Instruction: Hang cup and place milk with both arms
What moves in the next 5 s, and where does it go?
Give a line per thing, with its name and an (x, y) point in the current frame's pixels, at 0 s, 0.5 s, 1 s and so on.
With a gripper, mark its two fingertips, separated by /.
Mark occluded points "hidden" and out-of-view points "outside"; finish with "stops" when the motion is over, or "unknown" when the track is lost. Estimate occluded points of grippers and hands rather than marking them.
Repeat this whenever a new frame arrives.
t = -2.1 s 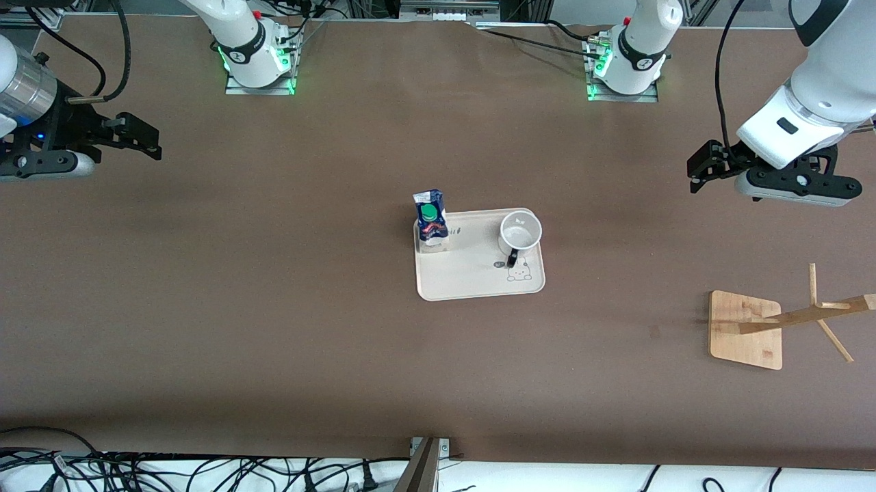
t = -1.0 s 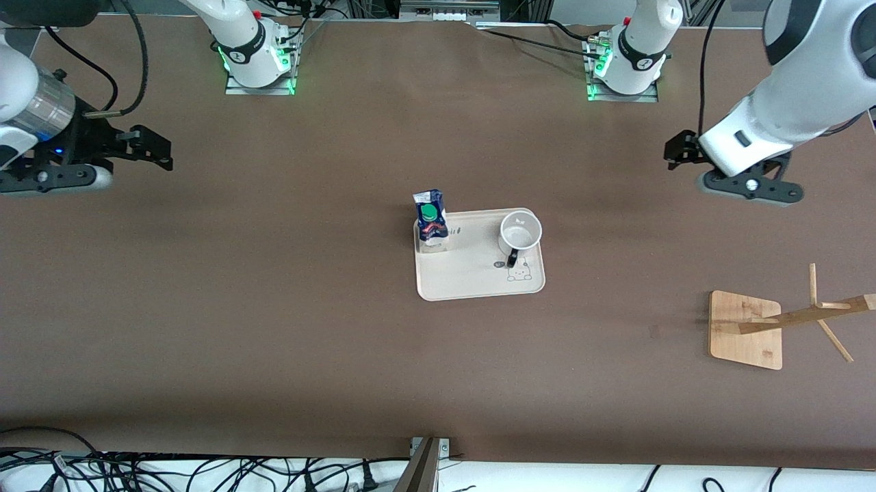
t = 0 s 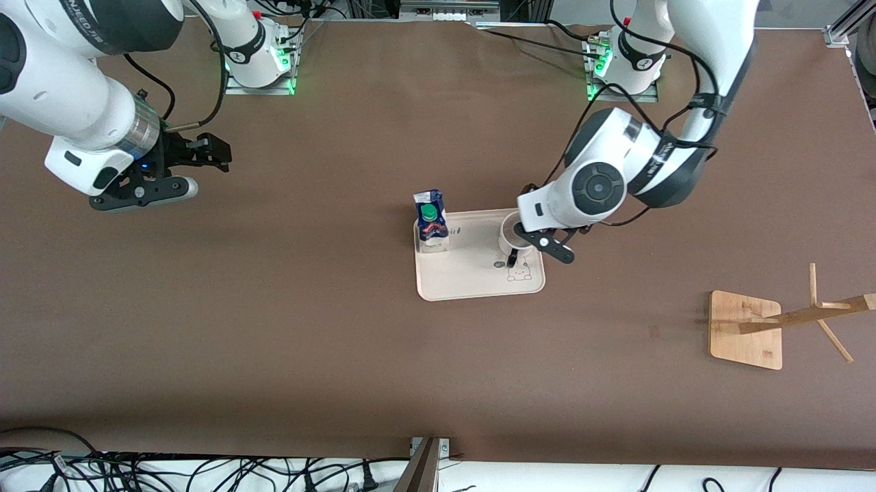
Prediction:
white smiley mug: (519, 234) (519, 234) (519, 234) (519, 231) (535, 224) (587, 229) (644, 246) (699, 257) (759, 263) (790, 267) (797, 278)
robot's left gripper: (530, 202)/(565, 222) (499, 207)/(532, 225) (488, 206)/(520, 222) (492, 209)/(511, 218) (508, 211)/(510, 212) (555, 216)/(558, 216) (623, 236)/(626, 236) (711, 242)/(715, 242) (754, 239)/(757, 241) (789, 241)/(792, 242) (799, 248)/(802, 249)
robot's right gripper: (171, 177)/(223, 167) (169, 177)/(219, 168) (168, 177)/(218, 168) (170, 176)/(220, 168) (171, 178)/(220, 168) (190, 176)/(239, 165) (320, 175)/(367, 172) (387, 191)/(430, 189) (400, 201)/(441, 198) (407, 207)/(445, 203) (415, 209)/(437, 207)

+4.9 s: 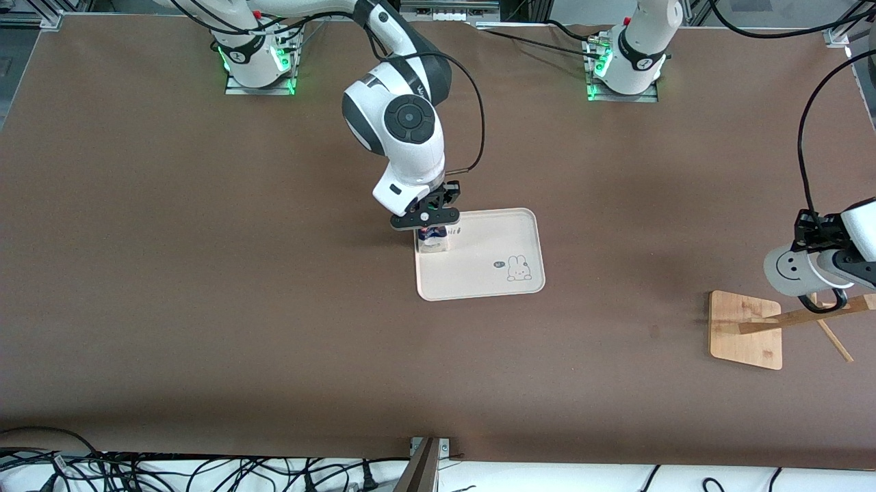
white smiley mug: (797, 272) (803, 314) (806, 325) (804, 323) (803, 321) (802, 319) (801, 315) stops
blue and white milk carton: (431, 221) (431, 224) (376, 240) (291, 254) (227, 246) stops
robot's left gripper: (796, 247)/(799, 249) (796, 248)/(812, 255) (762, 222)/(812, 241) (703, 206)/(755, 230) (715, 177)/(772, 198) (692, 174)/(752, 181) (698, 210)/(754, 212) (711, 216)/(767, 215) (709, 193)/(764, 192) (708, 181)/(765, 181) (696, 172)/(752, 173)
robot's right gripper: (414, 209)/(438, 207) (419, 210)/(438, 208) (370, 222)/(391, 220) (235, 244)/(258, 240) (194, 234)/(215, 232) (200, 232)/(220, 230) (195, 232)/(226, 229) (177, 240)/(219, 236) (138, 203)/(186, 196) (105, 166)/(157, 157) (82, 165)/(139, 157)

